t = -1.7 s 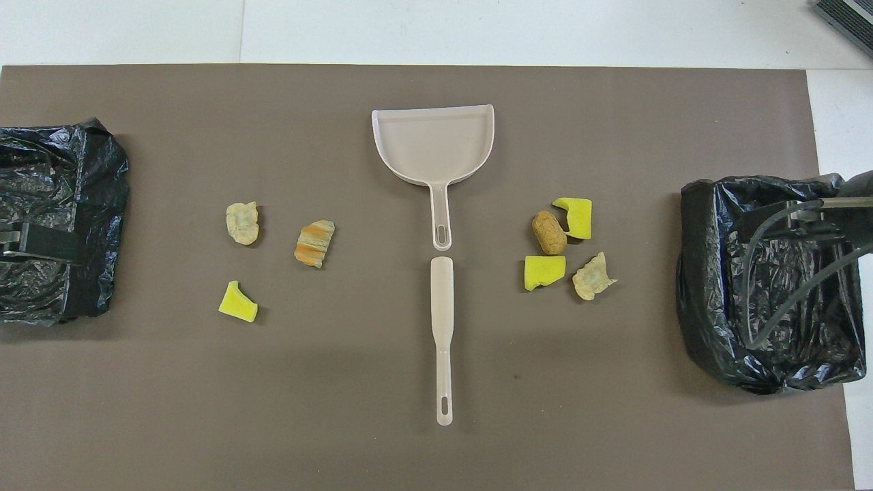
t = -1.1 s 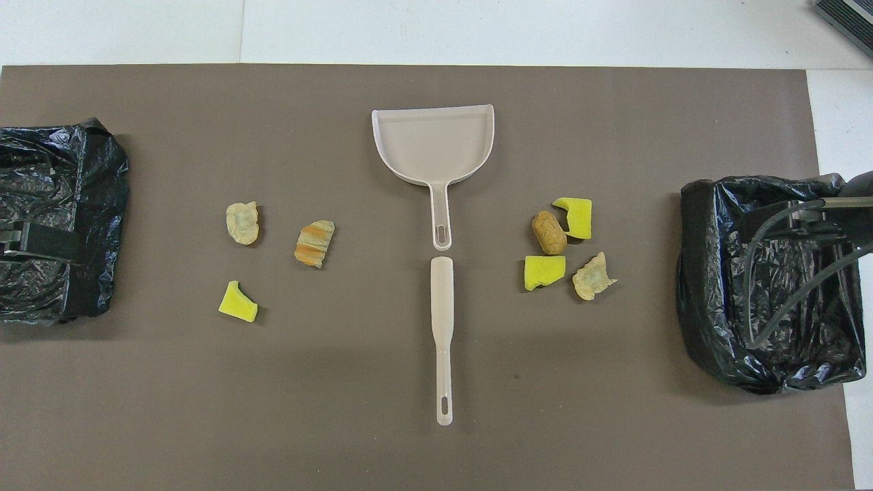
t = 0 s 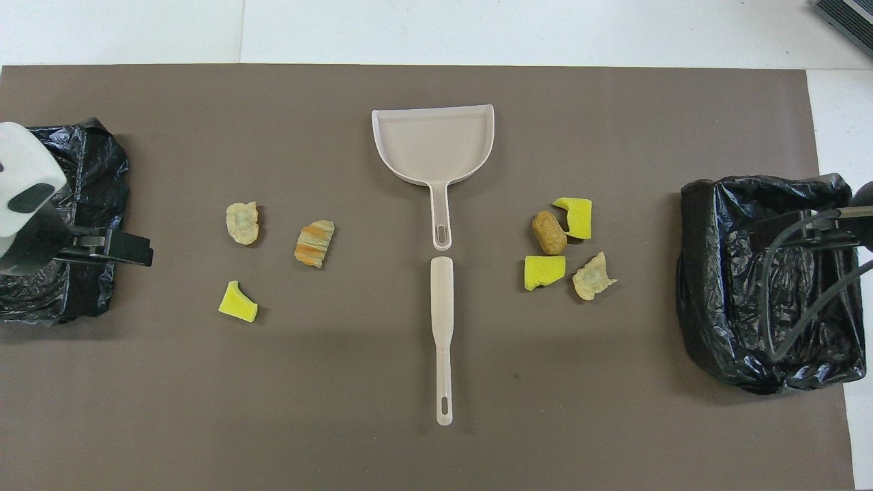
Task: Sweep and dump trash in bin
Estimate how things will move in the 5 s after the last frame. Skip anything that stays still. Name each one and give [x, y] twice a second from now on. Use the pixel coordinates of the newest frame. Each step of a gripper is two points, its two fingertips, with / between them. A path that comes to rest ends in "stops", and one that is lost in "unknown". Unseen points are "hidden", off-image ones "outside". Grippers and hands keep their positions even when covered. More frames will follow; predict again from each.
beige hand brush: [442, 340] [442, 340] [442, 340] [442, 340] [442, 340] [442, 340] [442, 340] [444, 340] [423, 334] [351, 310] [267, 263]
robot's left gripper: [188, 255]/[121, 251] [295, 271]/[236, 264] [394, 313]/[343, 298] [453, 365]/[403, 350] [468, 379]/[418, 367] [465, 378]/[426, 368] [465, 375]/[426, 366] [455, 377]/[430, 370] [436, 369]/[421, 366] [351, 352]/[336, 351] [273, 299]/[256, 299]
robot's right gripper: [817, 235]/[745, 237] [737, 189]/[673, 191] [595, 154]/[539, 150] [513, 174]/[461, 172] [474, 197]/[424, 198] [473, 203]/[423, 205] [475, 203]/[426, 204] [490, 191]/[441, 187] [487, 199]/[438, 197] [472, 204]/[423, 205] [463, 222]/[423, 225]

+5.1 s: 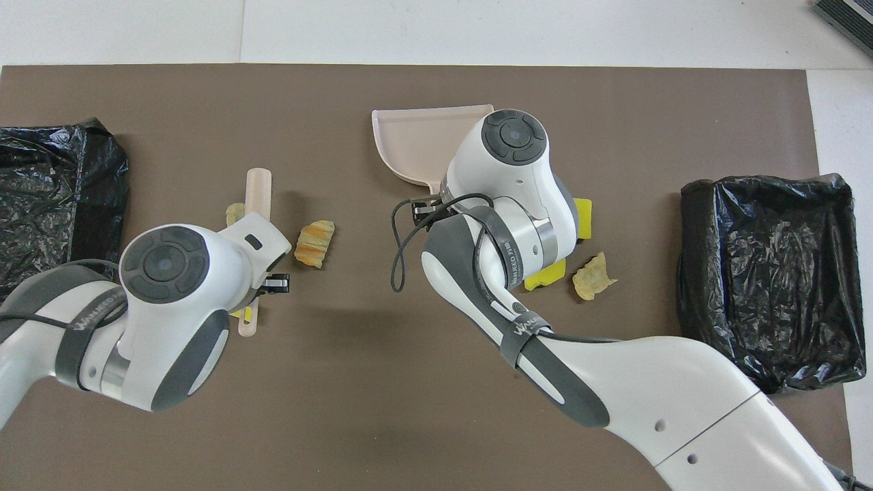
beige dustpan: [434, 161] [434, 150] [435, 180] [448, 220] [454, 241] [450, 250] stops
beige hand brush: [254, 251] [217, 226] [184, 216] [171, 224] [213, 242] [283, 263] [350, 287] [386, 301] [370, 308] [267, 306] [194, 340]
pale dumpling-like pastry: [243, 222] [243, 222] [243, 222] [243, 222] [253, 227] [315, 245] [374, 259] [407, 265] stops
orange striped pastry: [315, 243] [315, 243] [315, 243] [315, 243] [315, 243] [352, 255] [387, 264] [420, 274] [446, 282] stops
robot's left gripper: [259, 286]/[243, 286] [205, 251]/[188, 251] [191, 250]/[175, 249] [172, 266]/[156, 264] [236, 281]/[222, 278] [294, 297]/[280, 294] [344, 320]/[329, 317] [406, 347]/[391, 345] [382, 348]/[366, 349] [288, 338]/[272, 343] [196, 364]/[179, 373]
robot's right gripper: [459, 223]/[427, 226] [455, 216]/[439, 219] [504, 231]/[491, 243] [545, 241]/[541, 258] [534, 256]/[531, 273] stops

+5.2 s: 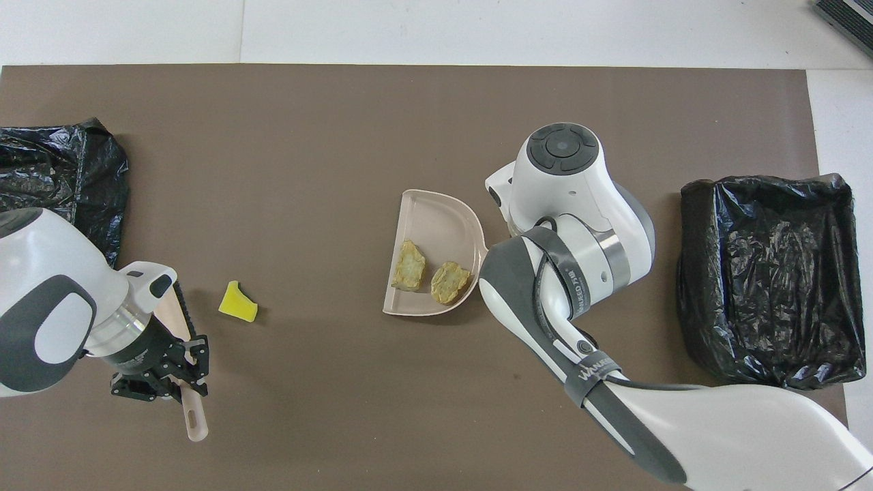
beige dustpan: [449, 254] [449, 254] [449, 254] [449, 254] [449, 254] [449, 254] [449, 254] [452, 251] [461, 243] [526, 208] [705, 209]
beige hand brush: [176, 357] [244, 340] [309, 321] [348, 314] [418, 299] [431, 282] [429, 275] [402, 274] [355, 275] [355, 337] [387, 408]
pale dumpling-like pastry: [409, 266] [408, 265] [408, 265] [408, 265] hidden hidden hidden [424, 256] [433, 247] [494, 211] [669, 209]
orange striped pastry: [450, 282] [449, 282] [449, 281] [449, 281] [450, 281] [452, 280] [452, 280] [454, 279] [461, 271] [522, 243] [694, 249]
yellow sponge piece: [237, 303] [282, 291] [332, 276] [363, 271] hidden hidden hidden [433, 225] [441, 216] [505, 179] [692, 174]
robot's left gripper: [199, 389]/[182, 397] [274, 383]/[258, 388] [333, 353]/[319, 357] [390, 350]/[376, 352] [439, 333]/[424, 335] [449, 318]/[434, 322] [460, 310]/[445, 315] [409, 306]/[394, 311] [358, 333]/[342, 337] [382, 420]/[366, 422] [399, 454]/[384, 456]
robot's right gripper: [528, 258]/[526, 275] [527, 258]/[524, 274] [527, 258]/[524, 274] [527, 258]/[524, 274] [527, 258]/[524, 274] [527, 258]/[524, 274] [527, 258]/[524, 274] [529, 257]/[527, 273] [563, 240]/[559, 257] [666, 223]/[660, 239] [829, 254]/[824, 272]

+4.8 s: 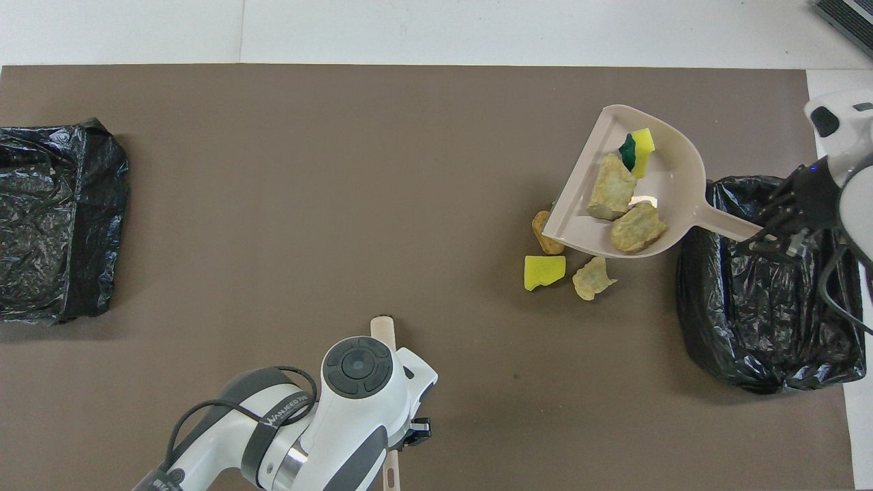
beige dustpan: [651, 188] [789, 243] [872, 281] [872, 284] [872, 268] [837, 227] [697, 173] [512, 172] [410, 180] [386, 194] [383, 198]
pale dumpling-like pastry: [611, 188] [760, 243] [841, 286] [798, 309] [747, 322] stops
orange striped pastry: [637, 228] [784, 282] [871, 319] [836, 324] [779, 321] stops
yellow sponge piece: [637, 151] [778, 208] [857, 253] [829, 274] [796, 284] stops
robot's left gripper: [399, 446]/[384, 448] [403, 451]/[378, 454] [387, 360]/[332, 374] [305, 263]/[252, 278] [193, 223]/[135, 228] [137, 230]/[67, 228] [125, 223]/[53, 221] [127, 241]/[51, 235] [112, 241]/[37, 234] stops
robot's right gripper: [755, 234]/[749, 251] outside outside outside outside outside [736, 262]/[710, 265] [504, 238]/[484, 236] [400, 249]/[382, 247] [387, 262]/[370, 261] [415, 275]/[366, 275]

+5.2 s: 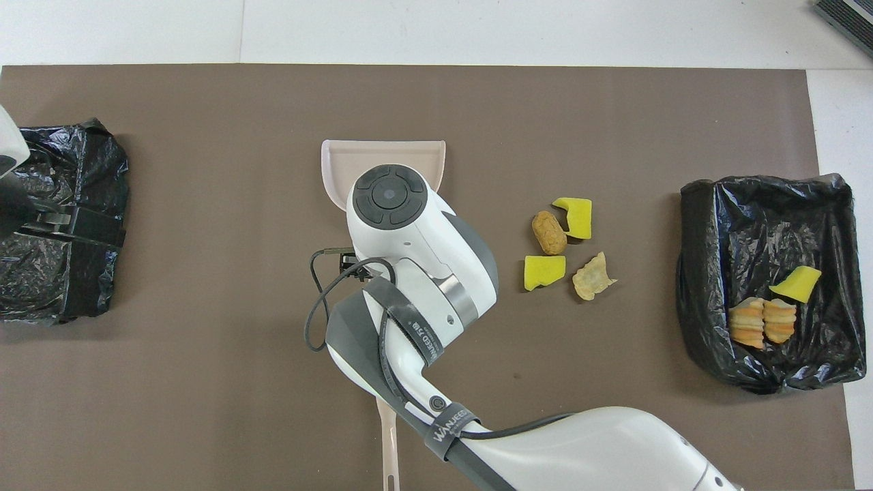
beige hand brush: [387, 412] [387, 412] [388, 412] [399, 407] [453, 377] [572, 325] [627, 295] [621, 291] [586, 281] [602, 266] [620, 264]
brown nugget: [548, 232] [548, 232] [548, 232] [548, 232] [548, 232] [548, 232] [548, 232] [546, 232] [530, 236] stops
notched yellow sponge piece: [576, 217] [576, 217] [576, 217] [576, 217] [576, 217] [576, 217] [576, 217] [571, 217] [545, 215] stops
yellow sponge piece: [543, 271] [543, 271] [543, 271] [543, 271] [543, 271] [543, 271] [543, 271] [538, 271] [513, 269] [503, 267] [503, 267]
pale crumpled dumpling: [592, 278] [592, 278] [592, 278] [592, 278] [592, 278] [592, 278] [592, 278] [584, 278] [551, 278] [543, 279] [544, 280]
robot's left gripper: [120, 230]/[45, 221] [165, 202]/[99, 192] [265, 189]/[209, 175] [356, 206]/[304, 196] [374, 224]/[322, 219] [388, 244]/[338, 239] [393, 264]/[354, 259] [393, 269]/[363, 265] [390, 262]/[371, 260] [383, 260]/[366, 257] [323, 248]/[308, 240]
robot's right gripper: [429, 295]/[373, 298] [416, 404]/[359, 410] [421, 449]/[369, 455] [403, 444]/[388, 445] [465, 419]/[450, 419] [607, 348]/[591, 349] [670, 321]/[655, 323] [634, 322]/[620, 323] [588, 317]/[574, 317] [623, 299]/[608, 300] [644, 298]/[629, 302]

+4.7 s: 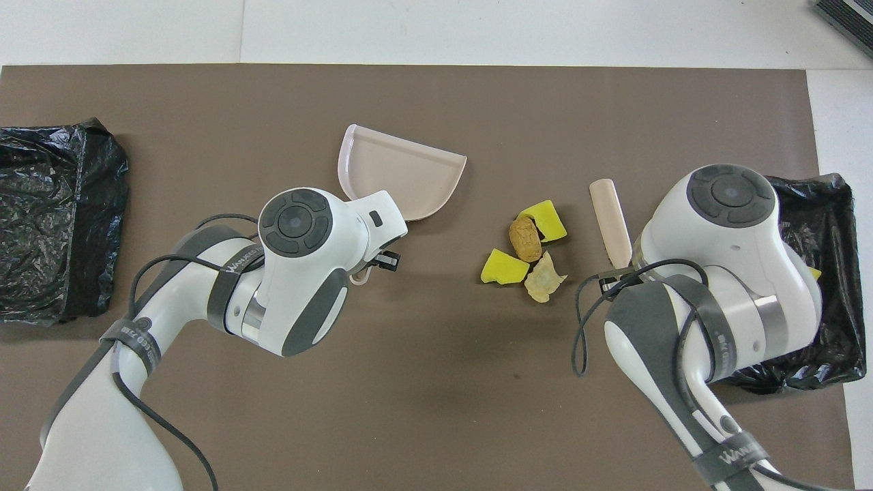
beige dustpan: [394, 190] [369, 184] [359, 227] [384, 257] [403, 272] [408, 263] [409, 262] [411, 259] [402, 245] [355, 217] [244, 199]
beige hand brush: [622, 261] [619, 268] [581, 283] [542, 288] [499, 291] [464, 291] [485, 288] [514, 291] [531, 299] [501, 314] [451, 341]
brown nugget: [525, 239] [525, 239] [519, 239] [487, 244] [450, 251] [420, 256] [426, 253] [428, 248] [417, 235] [370, 206] [263, 188]
notched yellow sponge piece: [544, 221] [544, 221] [531, 222] [499, 225] [460, 227] [428, 227] [439, 229] [445, 229] [435, 214] [391, 183] [288, 161]
yellow sponge piece: [503, 267] [503, 267] [502, 269] [470, 273] [433, 277] [406, 279] [410, 277] [412, 273] [401, 260] [354, 234] [244, 218]
pale crumpled dumpling: [544, 280] [544, 280] [543, 280] [509, 282] [469, 287] [438, 291] [448, 288] [452, 284] [442, 270] [399, 245] [291, 229]
robot's left gripper: [363, 255]/[346, 249] [294, 246]/[281, 234] [279, 262]/[273, 245] [313, 290]/[310, 272] [327, 293]/[324, 275] [333, 285]/[331, 268] [336, 285]/[333, 268] [336, 285]/[334, 267] [318, 268]/[315, 250] [260, 244]/[257, 226] [138, 227]/[137, 207]
robot's right gripper: [647, 296]/[632, 298] [630, 300]/[616, 304] [598, 311]/[585, 314] [556, 320]/[543, 321] [498, 324]/[486, 324] [476, 326]/[463, 326] [508, 323]/[494, 326] [537, 323]/[522, 327] [563, 342]/[546, 345] [514, 359]/[498, 360] [465, 385]/[449, 385]

